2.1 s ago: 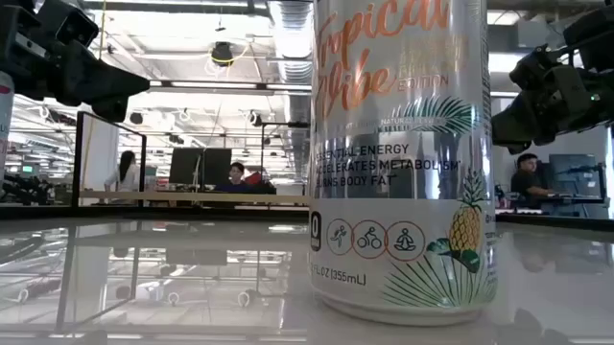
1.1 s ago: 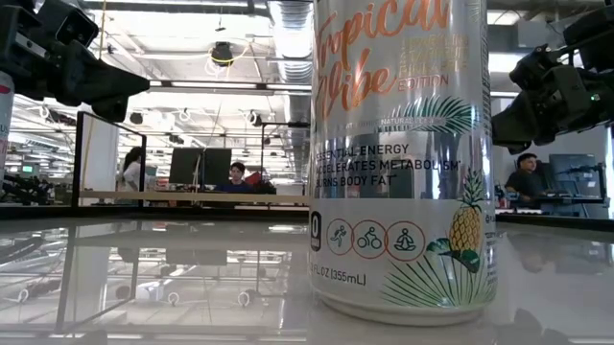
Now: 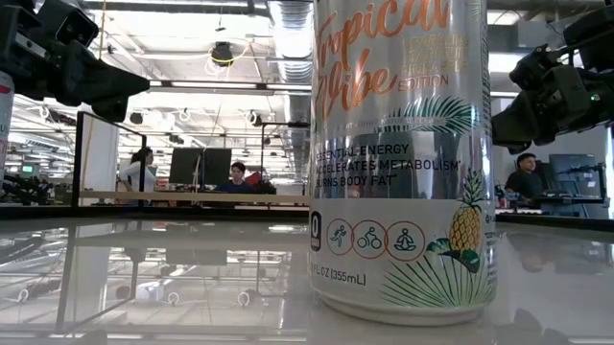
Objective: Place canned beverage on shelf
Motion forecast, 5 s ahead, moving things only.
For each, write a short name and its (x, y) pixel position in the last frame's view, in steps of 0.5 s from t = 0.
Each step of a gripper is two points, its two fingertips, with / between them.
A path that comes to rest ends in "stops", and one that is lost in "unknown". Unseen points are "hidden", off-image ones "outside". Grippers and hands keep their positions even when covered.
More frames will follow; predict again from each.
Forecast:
robot's left gripper: (147, 85)/(147, 85) (148, 85)/(148, 85) (162, 60)/(162, 60) (163, 71)/(164, 69) (156, 74)/(166, 63) (160, 75)/(167, 64) (161, 80)/(167, 69) (161, 77)/(167, 66) (161, 78)/(167, 68) (159, 84)/(167, 76) (159, 79)/(167, 77)
robot's right gripper: (464, 145)/(462, 147) (464, 145)/(462, 147) (449, 59)/(449, 62) (432, 99)/(439, 102) (449, 134)/(470, 131) (447, 157)/(470, 155) (453, 180)/(476, 178) (457, 186)/(476, 184) (445, 147)/(460, 146) (365, 58)/(379, 63) (284, 99)/(297, 104)

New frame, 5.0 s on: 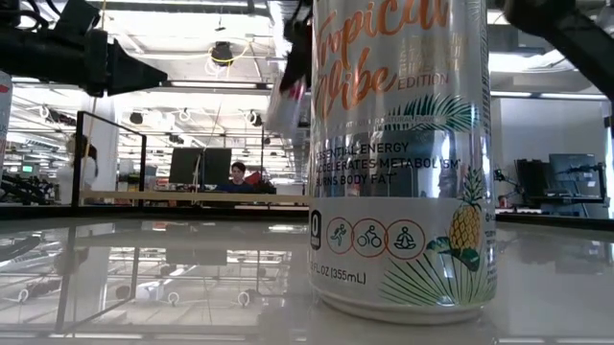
silver Diet Coke can: (286, 103) (278, 143) (276, 157) (278, 159) (278, 160) (279, 160) (279, 160) (281, 161) (285, 163) stops
robot's right gripper: (284, 99)/(297, 104) (273, 135)/(285, 140) (272, 150)/(284, 153) (274, 138)/(286, 143) (265, 108)/(272, 114) (262, 126)/(262, 126) (267, 141)/(268, 141) (277, 145)/(277, 145) (279, 145)/(280, 145) (282, 145)/(282, 145) (273, 93)/(273, 93)

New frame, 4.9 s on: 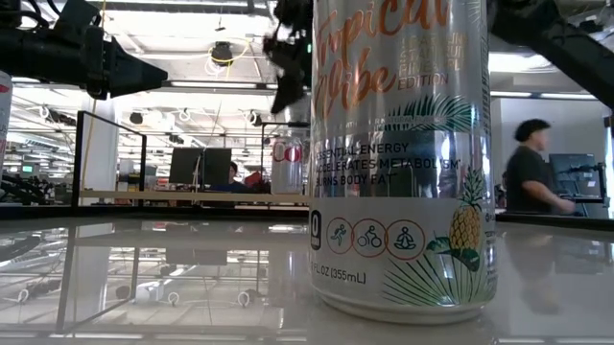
robot's left gripper: (162, 80)/(167, 75) (163, 82)/(167, 77) (167, 75)/(161, 65) (167, 70)/(153, 63) (163, 58)/(139, 47) (163, 61)/(138, 50) (163, 64)/(138, 54) (162, 64)/(137, 55) (158, 59)/(126, 48) stops
robot's right gripper: (272, 111)/(273, 111) (336, 2)/(336, 6) outside outside outside stops

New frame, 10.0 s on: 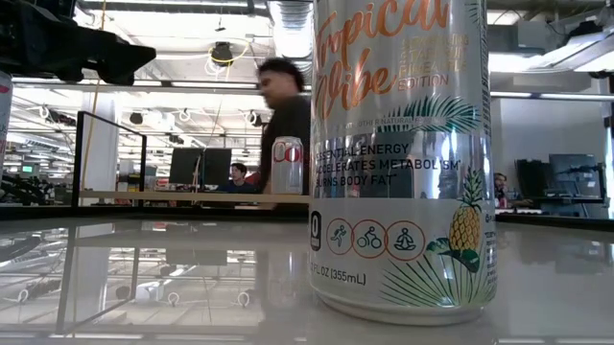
robot's left gripper: (154, 51)/(117, 39) (154, 51)/(118, 39) (154, 51)/(118, 39) (154, 54)/(118, 42) (154, 58)/(118, 46) (154, 58)/(118, 47) stops
robot's right gripper: outside outside outside outside (444, 85)/(472, 98) (429, 150)/(447, 152) (425, 155)/(443, 158) (413, 157)/(431, 160) (404, 132)/(421, 136) (403, 122)/(427, 127) (395, 128)/(434, 131)

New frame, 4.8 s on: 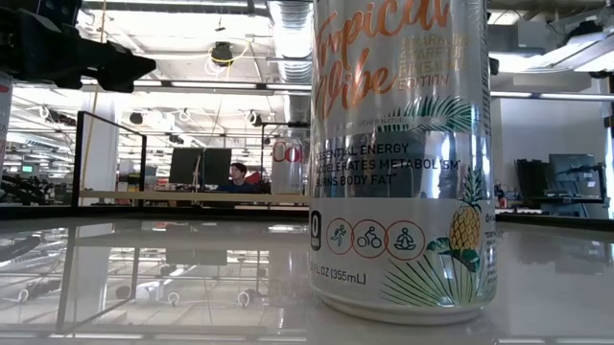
silver Diet Coke can: hidden hidden hidden hidden hidden hidden hidden hidden (295, 58) (258, 98) (266, 134)
robot's right gripper: (398, 118)/(434, 123) (400, 150)/(439, 146) (411, 140)/(448, 135) (414, 159)/(448, 154) (412, 156)/(446, 158) (405, 171)/(438, 170) (393, 138)/(422, 146) (345, 41)/(368, 57) (286, 28)/(304, 48) (249, 84)/(266, 95) (253, 117)/(270, 124)

